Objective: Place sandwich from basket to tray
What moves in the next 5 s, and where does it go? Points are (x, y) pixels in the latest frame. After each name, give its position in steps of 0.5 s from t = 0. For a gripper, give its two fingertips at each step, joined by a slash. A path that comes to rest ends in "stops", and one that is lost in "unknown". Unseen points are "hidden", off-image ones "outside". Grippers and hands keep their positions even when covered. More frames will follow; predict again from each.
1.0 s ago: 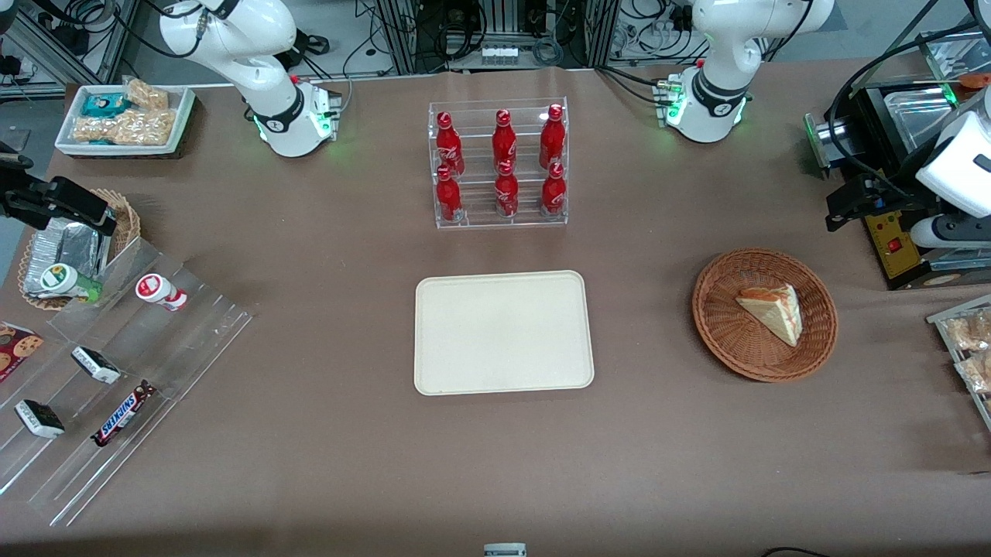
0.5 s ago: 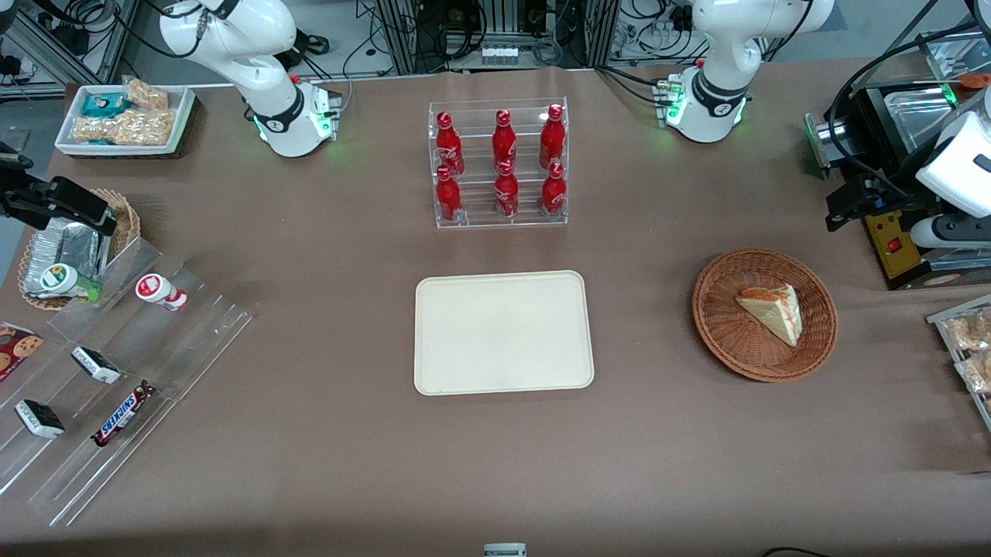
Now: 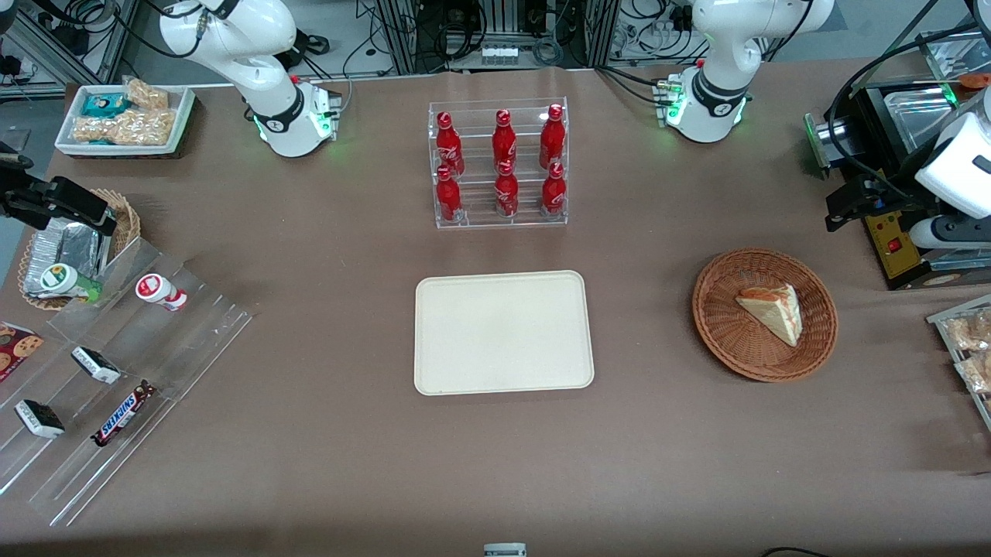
triangular sandwich: (774, 311) (774, 311) (774, 311) (774, 311) (774, 311) (774, 311) (774, 311) (758, 313) (712, 316) (614, 323) (523, 330)
gripper: (831, 226)/(898, 226) (825, 232)/(889, 231) (811, 261)/(868, 257) (792, 284)/(840, 277) (785, 296)/(820, 273) (780, 313)/(800, 279) (772, 311)/(783, 290) (782, 298)/(786, 291) (704, 301)/(709, 297) (586, 311)/(592, 308) (520, 311)/(527, 310)

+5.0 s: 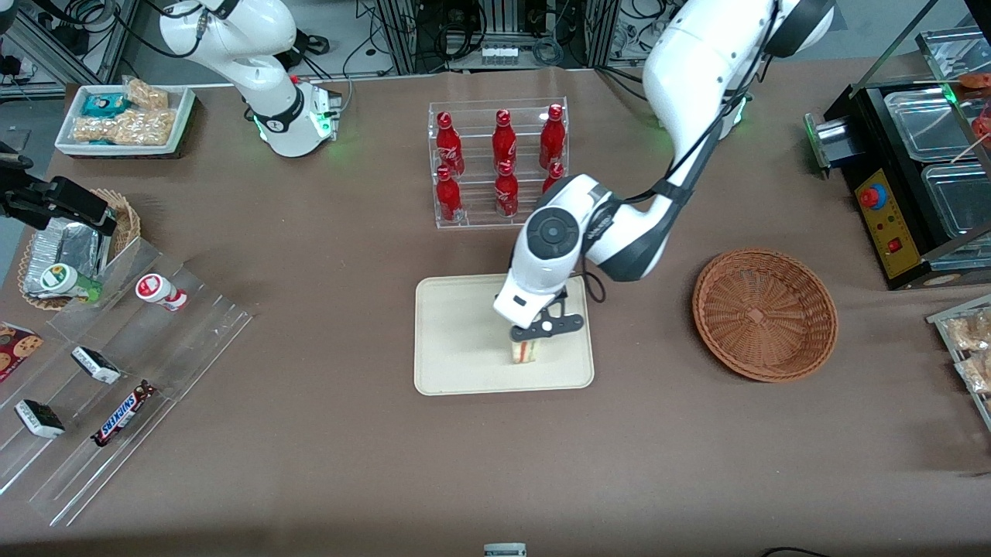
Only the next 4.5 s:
triangular sandwich: (523, 330) (514, 329) (505, 328) stops
gripper: (523, 311)/(529, 310) (503, 309)/(510, 308) (486, 314)/(519, 308) (513, 301)/(561, 290) (612, 317)/(661, 306) (707, 297)/(760, 289) (765, 271)/(821, 264) (815, 249)/(877, 248) (836, 247)/(901, 246) (825, 242)/(888, 242)

